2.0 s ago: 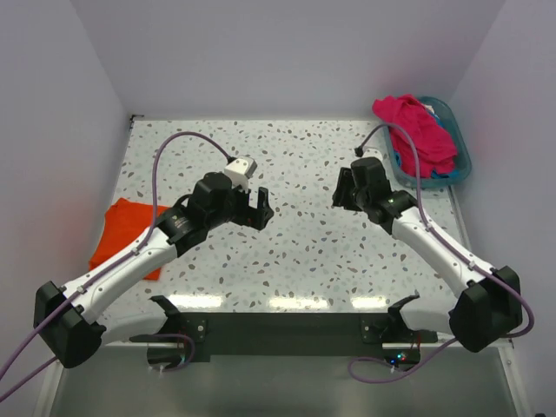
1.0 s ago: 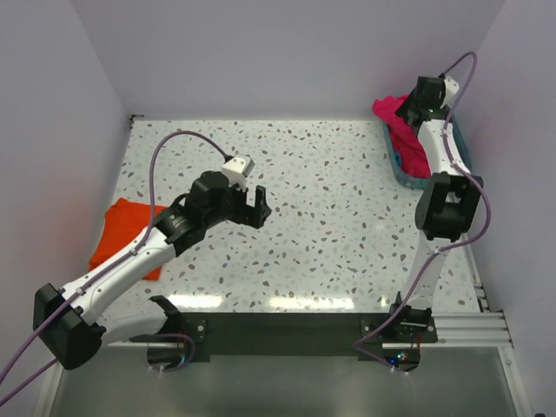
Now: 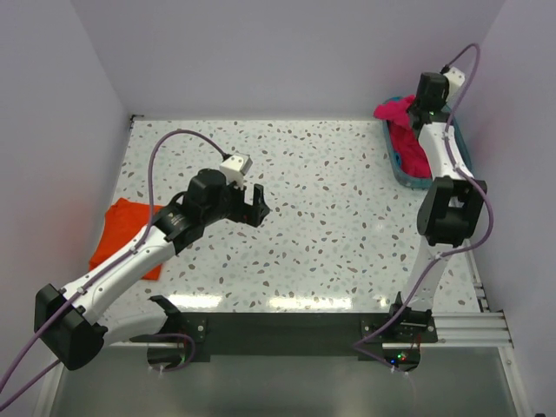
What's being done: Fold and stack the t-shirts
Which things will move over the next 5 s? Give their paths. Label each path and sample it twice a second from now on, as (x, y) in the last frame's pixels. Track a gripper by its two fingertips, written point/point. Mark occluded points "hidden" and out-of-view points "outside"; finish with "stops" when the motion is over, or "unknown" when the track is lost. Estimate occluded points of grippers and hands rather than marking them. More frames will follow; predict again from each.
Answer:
magenta t-shirt: (418, 136) (387, 124) (312, 113) (291, 189) (291, 199) (291, 199) (290, 199) (290, 200) (273, 178) (276, 152) (279, 142)
robot's left gripper: (241, 199)/(268, 209) (240, 198)/(267, 208) (235, 195)/(263, 203) (228, 202)/(257, 204) (215, 233)/(239, 226) (217, 241)/(236, 233) (229, 230)/(229, 230) (209, 208)/(209, 208) (194, 132)/(194, 132) (164, 86)/(164, 86) (218, 41)/(218, 41)
robot's right gripper: (421, 110)/(421, 110) (400, 63)/(400, 63) (332, 31)/(332, 31) (355, 94)/(369, 96) (313, 200)/(332, 202) (291, 232)/(309, 231) (305, 232)/(305, 232) (352, 203)/(352, 203) (371, 144)/(371, 144) (389, 112)/(389, 112) (350, 54)/(350, 54)

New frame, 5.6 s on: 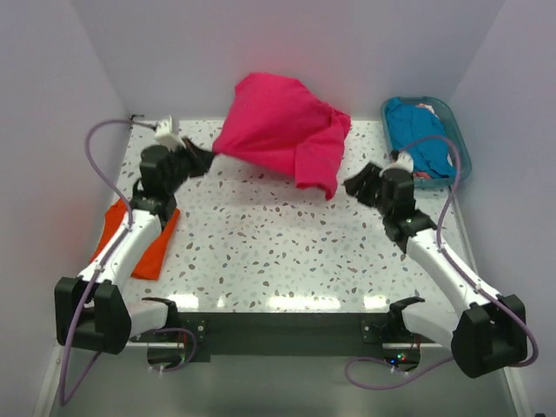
magenta t-shirt: (283, 129) (279, 171) (279, 171) (279, 171) (279, 171) (286, 175) (293, 187) (290, 158) (276, 77) (270, 134) (267, 179)
robot's left gripper: (213, 152)/(214, 152) (205, 226)/(212, 221) (209, 236)/(220, 229) (210, 236)/(220, 230) (216, 234)/(216, 234) (202, 221)/(202, 221) (197, 205)/(197, 205) (216, 124)/(216, 124) (157, 11)/(157, 11) (184, 142)/(184, 142) (182, 228)/(182, 228)
robot's right gripper: (345, 180)/(357, 186) (337, 218)/(354, 223) (294, 217)/(307, 214) (296, 224)/(302, 222) (308, 210)/(308, 210) (367, 198)/(367, 198) (397, 203)/(397, 203) (349, 123)/(349, 123) (397, 16)/(397, 16) (368, 152)/(368, 152) (367, 235)/(367, 235)

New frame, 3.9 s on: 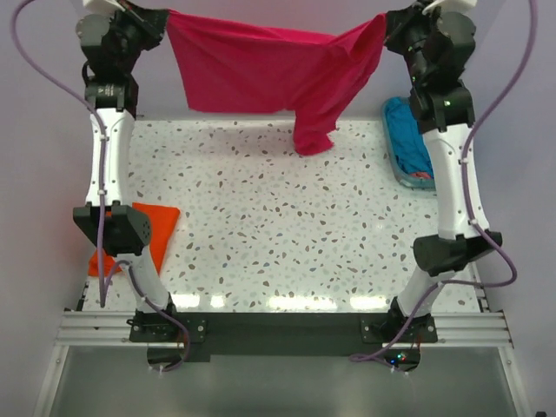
magenta t-shirt: (276, 70) (271, 126) (267, 177) (268, 190) (268, 191) (269, 191) (270, 186) (273, 169) (266, 173) (273, 130) (280, 111)
robot's left gripper: (167, 11)/(167, 11) (181, 115)/(181, 115) (181, 218)/(181, 218) (182, 231)/(182, 231) (183, 233)/(183, 233) (184, 229)/(184, 229) (180, 215)/(180, 215) (139, 137)/(139, 137) (125, 86)/(125, 86) (170, 44)/(170, 44) (161, 71)/(161, 71)
robot's right gripper: (390, 13)/(390, 13) (370, 123)/(370, 123) (369, 224)/(369, 224) (358, 243)/(358, 243) (358, 226)/(370, 232) (361, 216)/(369, 220) (369, 202)/(369, 202) (406, 122)/(406, 122) (410, 90)/(410, 90) (369, 45)/(369, 45) (377, 74)/(377, 74)

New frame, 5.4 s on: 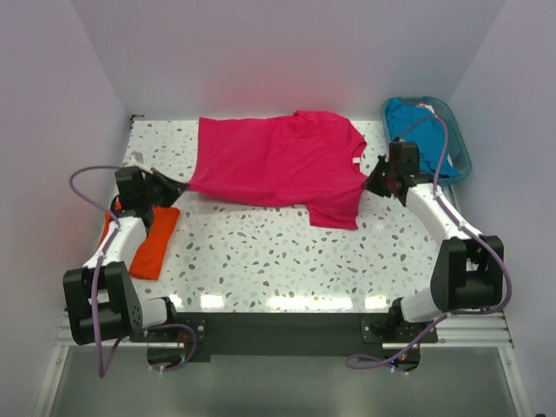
magenta t-shirt: (284, 162) (281, 171) (281, 171) (281, 171) (281, 171) (282, 172) (285, 177) stops
robot's left gripper: (187, 185)/(187, 185) (189, 227)/(190, 226) (184, 229)/(188, 224) (190, 237)/(197, 230) (187, 241)/(195, 234) (192, 234)/(193, 233) (190, 227)/(190, 227) (190, 223)/(190, 223) (189, 228)/(192, 225) (191, 236)/(198, 231) (192, 229)/(192, 229)
robot's right gripper: (364, 185)/(364, 185) (360, 209)/(375, 217) (350, 227)/(363, 231) (352, 229)/(363, 233) (351, 225)/(358, 227) (354, 226)/(354, 226) (357, 244)/(357, 244) (357, 246)/(357, 246) (355, 242)/(355, 242) (355, 240)/(355, 240) (359, 230)/(359, 230)

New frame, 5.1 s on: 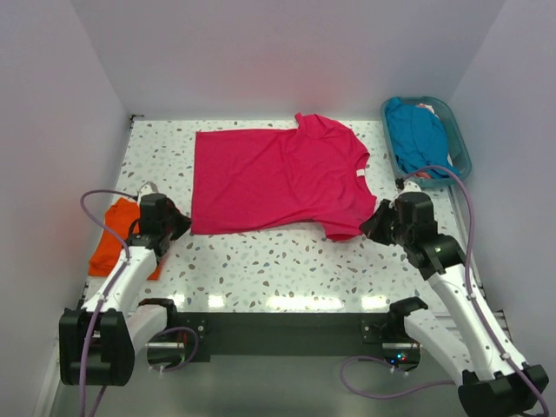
robot's left gripper: (189, 220)/(189, 220) (188, 231)/(194, 226) (191, 237)/(196, 233) (194, 233)/(195, 232) (194, 232)/(194, 232) (192, 226)/(192, 226) (195, 231)/(195, 231) (195, 229)/(195, 229) (195, 230)/(195, 230) (195, 227)/(195, 227) (198, 205)/(198, 205)
robot's right gripper: (361, 226)/(361, 226) (354, 237)/(367, 241) (351, 237)/(363, 241) (359, 229)/(370, 236) (367, 230)/(367, 230) (385, 222)/(385, 222) (369, 232)/(380, 239) (351, 252)/(362, 257) (357, 254)/(357, 254) (359, 247)/(359, 247) (348, 197)/(348, 197)

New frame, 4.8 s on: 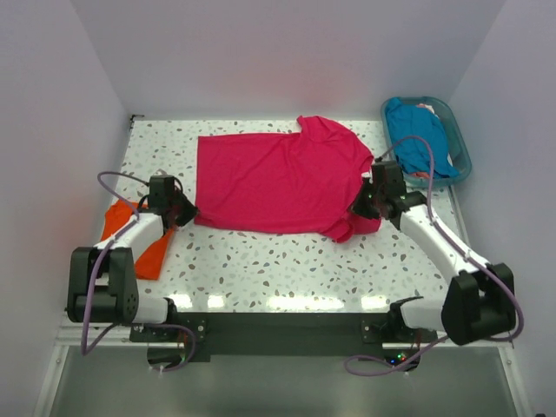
magenta t-shirt: (288, 180) (289, 173) (289, 170) stops
robot's left gripper: (198, 212)/(198, 212) (196, 196)/(196, 196) (194, 185)/(194, 185) (196, 178)/(196, 178) (195, 178)/(200, 172) (188, 185)/(196, 175) (192, 198)/(199, 190) (192, 198)/(199, 190) (193, 199)/(199, 192) stops
robot's right gripper: (349, 209)/(349, 209) (347, 176)/(347, 176) (346, 155)/(346, 155) (349, 153)/(349, 153) (344, 149)/(349, 153) (338, 163)/(352, 168) (332, 173)/(341, 176) (332, 174)/(332, 174) (327, 164)/(327, 164) (312, 158)/(312, 158) (324, 163)/(331, 163)

